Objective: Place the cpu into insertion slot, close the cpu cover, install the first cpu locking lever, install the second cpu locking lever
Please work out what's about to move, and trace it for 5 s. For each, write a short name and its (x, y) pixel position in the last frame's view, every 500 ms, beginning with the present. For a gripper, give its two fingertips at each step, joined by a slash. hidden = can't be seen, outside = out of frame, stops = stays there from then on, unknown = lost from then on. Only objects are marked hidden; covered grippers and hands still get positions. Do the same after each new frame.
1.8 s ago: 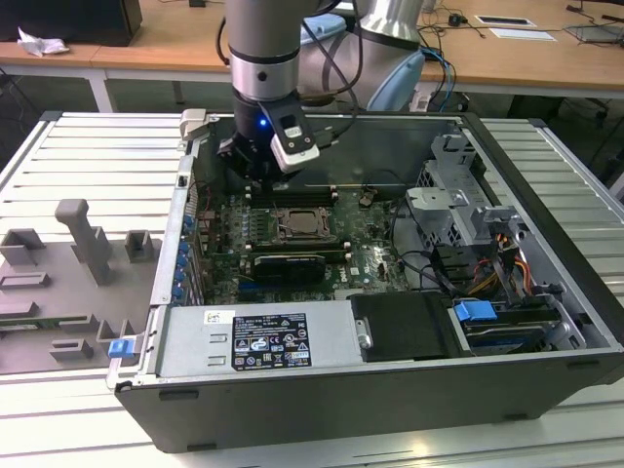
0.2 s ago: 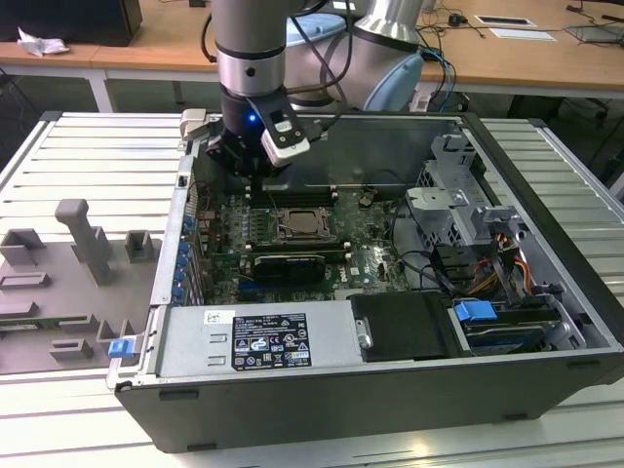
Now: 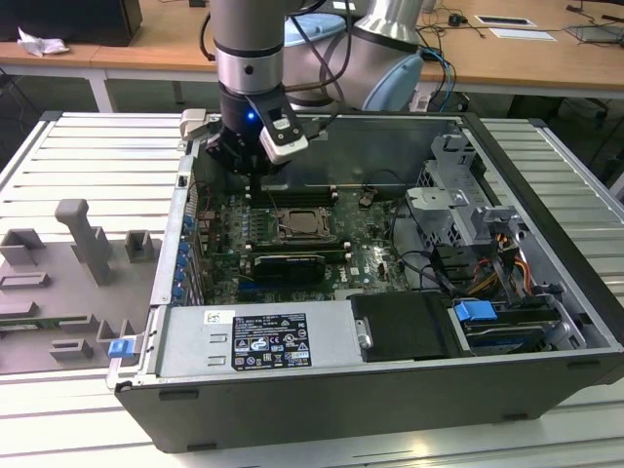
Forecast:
metal CPU locking lever: (274, 201) (274, 201) (274, 201) (274, 201) (287, 200) (297, 200) stops
gripper: (256, 198)/(256, 198) (254, 192)/(254, 192) (255, 190)/(254, 190) (259, 190)/(258, 190) (285, 190)/(285, 190) (288, 189)/(288, 189) (289, 193)/(288, 193) (289, 195)/(288, 195) (289, 193)/(289, 193) (291, 194)/(291, 194) (296, 194)/(296, 194)

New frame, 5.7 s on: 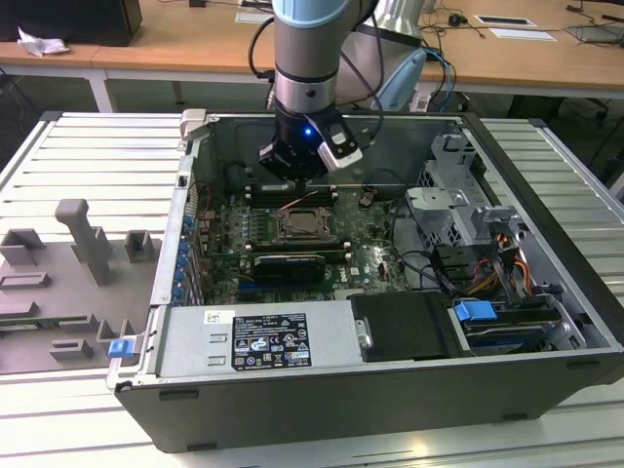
gripper: (299, 198)/(299, 198) (300, 198)/(300, 198) (301, 198)/(301, 198) (305, 200)/(305, 200) (307, 202)/(307, 202) (309, 203)/(308, 203) (309, 204)/(309, 204) stops

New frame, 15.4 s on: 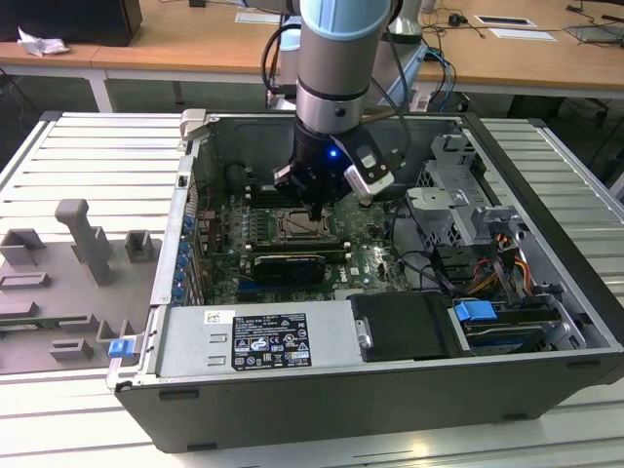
gripper: (315, 222)/(315, 222) (315, 225)/(315, 225) (316, 225)/(315, 225) (315, 223)/(315, 223) (313, 227)/(313, 227) (312, 230)/(311, 230) (303, 234)/(302, 235) (297, 239)/(297, 239) (292, 242)/(292, 243) (287, 243)/(286, 243) (283, 243)/(283, 243)

